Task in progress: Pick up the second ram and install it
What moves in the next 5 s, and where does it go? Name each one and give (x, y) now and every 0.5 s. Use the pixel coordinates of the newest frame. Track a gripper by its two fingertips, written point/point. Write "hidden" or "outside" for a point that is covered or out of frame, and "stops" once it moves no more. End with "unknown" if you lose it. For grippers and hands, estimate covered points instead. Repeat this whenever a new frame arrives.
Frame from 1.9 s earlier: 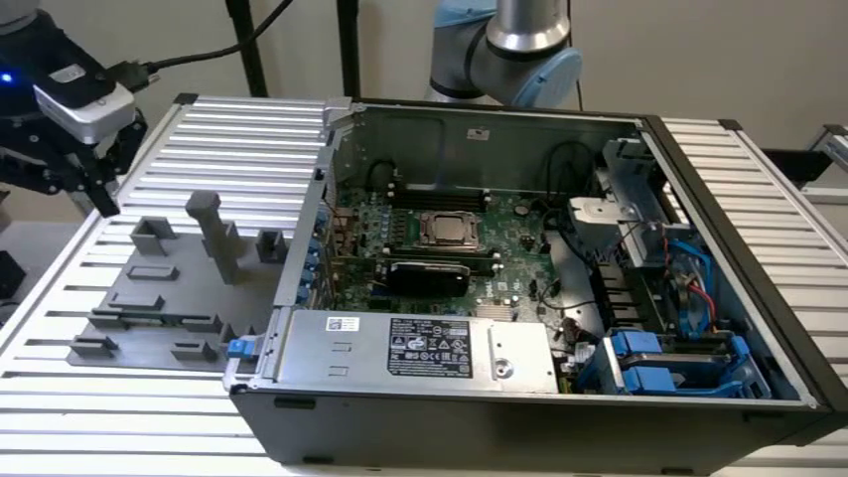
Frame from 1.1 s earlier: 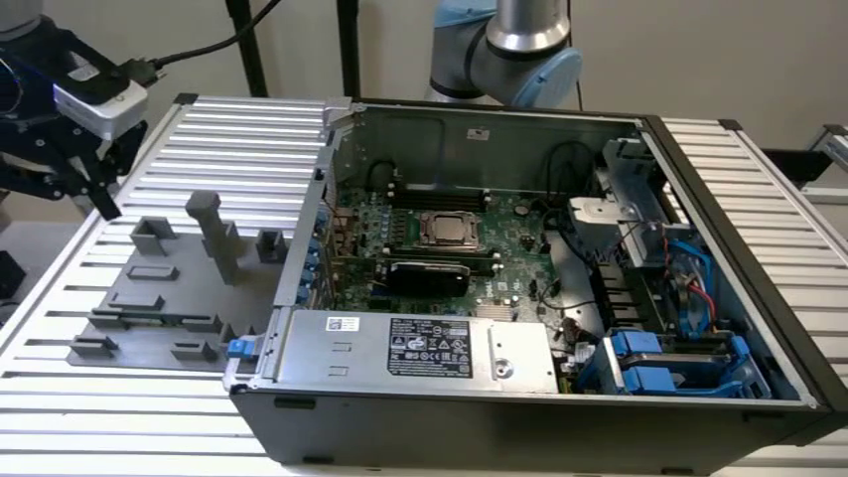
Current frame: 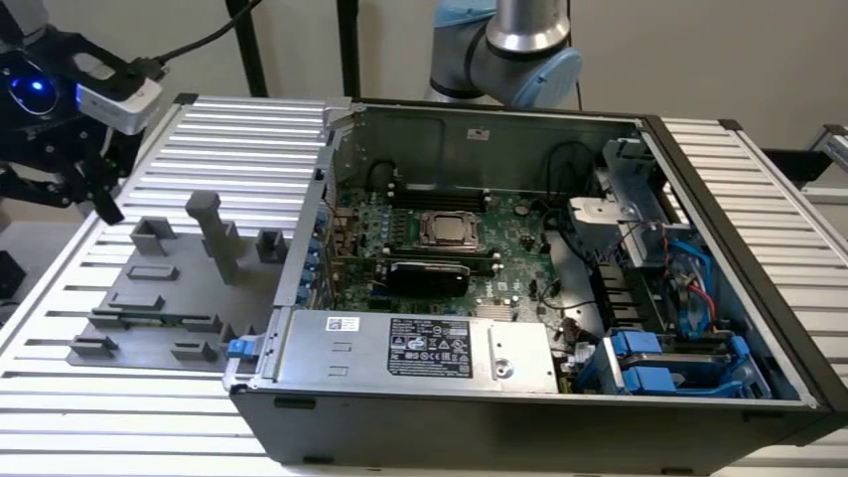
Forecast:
gripper: (117, 230)/(117, 230) (118, 233)/(118, 233) (119, 237)/(119, 237) (122, 242)/(122, 242) (124, 247)/(124, 247) (127, 253)/(127, 253) (130, 262)/(130, 262) (133, 270)/(133, 270) (137, 277)/(137, 277) (142, 283)/(142, 283) (146, 290)/(146, 290)

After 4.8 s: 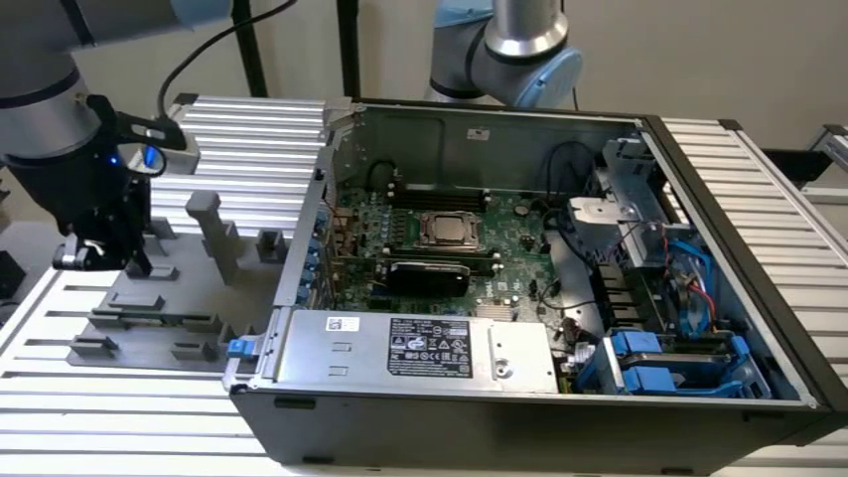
gripper: (145, 286)/(145, 286) (152, 254)/(136, 325) (154, 263)/(139, 335) (156, 271)/(142, 343) (158, 276)/(145, 348) (160, 281)/(149, 352) (162, 286)/(152, 356) (164, 291)/(155, 361) stops

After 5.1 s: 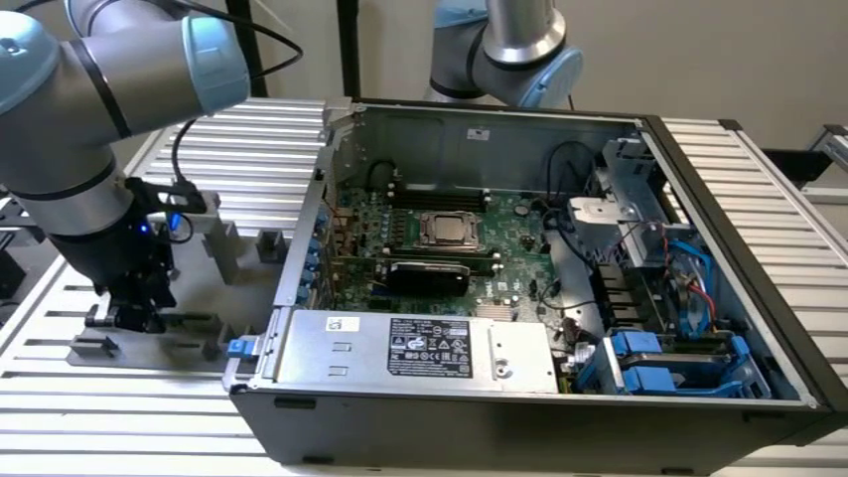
green RAM stick: (154, 319) (154, 319) (154, 319) (154, 319) (155, 317) (155, 317) (155, 317) (155, 317) (155, 317) (149, 309) (142, 301)
gripper: (167, 294)/(158, 363) (167, 306)/(160, 354) (166, 333)/(166, 333) (166, 332)/(166, 332) (166, 332)/(166, 332) (166, 332)/(166, 332) (166, 332)/(166, 332) (166, 332)/(166, 332) (166, 332)/(166, 332) (165, 331)/(165, 331) (162, 325)/(162, 325)

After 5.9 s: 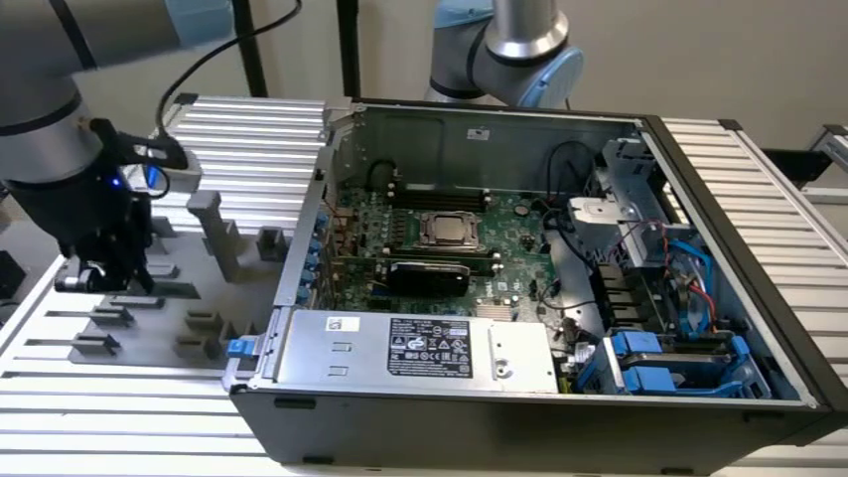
green RAM stick: (131, 288) (128, 274) (125, 260) (125, 246) (132, 231) (144, 214) (157, 197) (177, 181) (200, 171) (229, 170) (258, 169)
gripper: (150, 304)/(150, 304) (143, 292)/(143, 292) (140, 277)/(140, 277) (145, 261)/(145, 261) (159, 243)/(159, 243) (179, 223)/(179, 223) (203, 202)/(203, 202) (227, 181)/(227, 181) (255, 169)/(255, 169) (285, 166)/(285, 166) (313, 163)/(313, 163)

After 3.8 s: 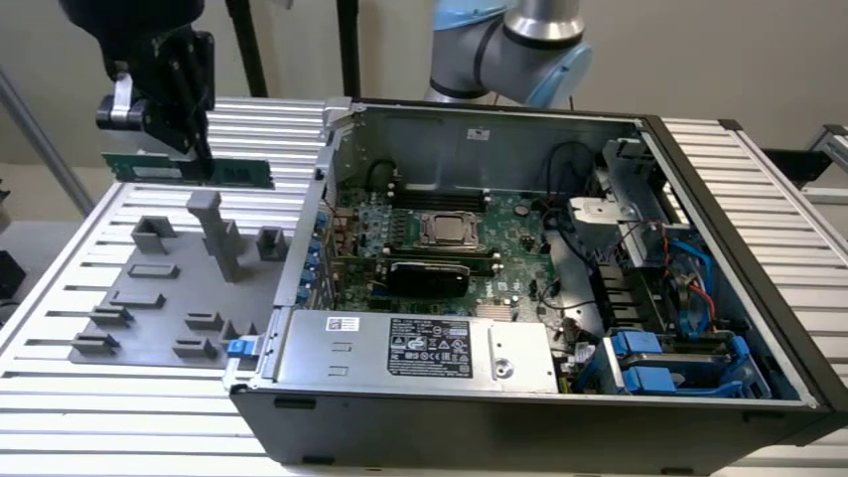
green RAM stick: (188, 171) (217, 170) (246, 170) (275, 169) (304, 169) (330, 170) (358, 172) (384, 174) (407, 174) (422, 173) (432, 171)
gripper: (244, 172)/(244, 172) (273, 167)/(273, 167) (302, 164)/(302, 164) (330, 162)/(330, 162) (356, 160)/(356, 160) (380, 161)/(380, 161) (403, 162)/(403, 162) (422, 161)/(422, 161) (436, 159)/(436, 159) (446, 156)/(446, 156) (451, 154)/(451, 154)

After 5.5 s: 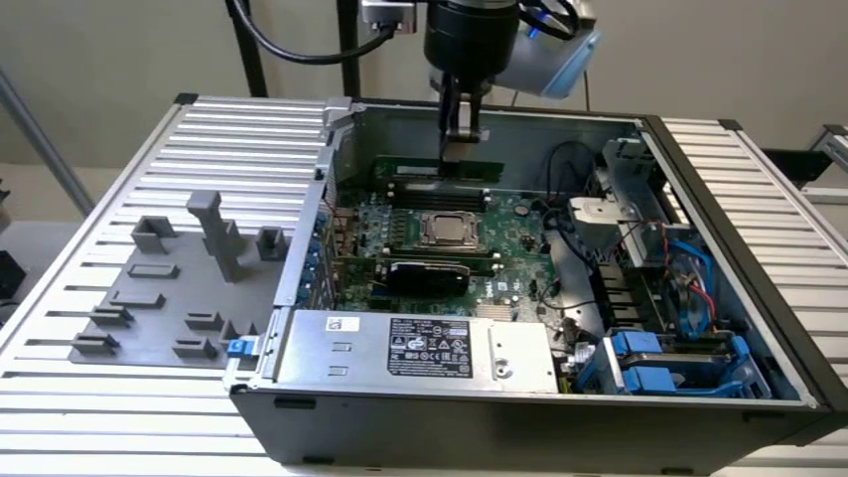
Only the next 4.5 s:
green RAM stick: (439, 170) (441, 171) (443, 172) (445, 173) (447, 174) (447, 174) (446, 175) (445, 180) (444, 187) (443, 192)
gripper: (453, 151)/(453, 151) (453, 150)/(453, 150) (453, 153)/(453, 153) (453, 155)/(453, 155) (453, 155)/(453, 155) (453, 155)/(453, 155) (453, 156)/(453, 156) (451, 161)/(451, 161) (450, 167)/(450, 167) (449, 173)/(449, 173)

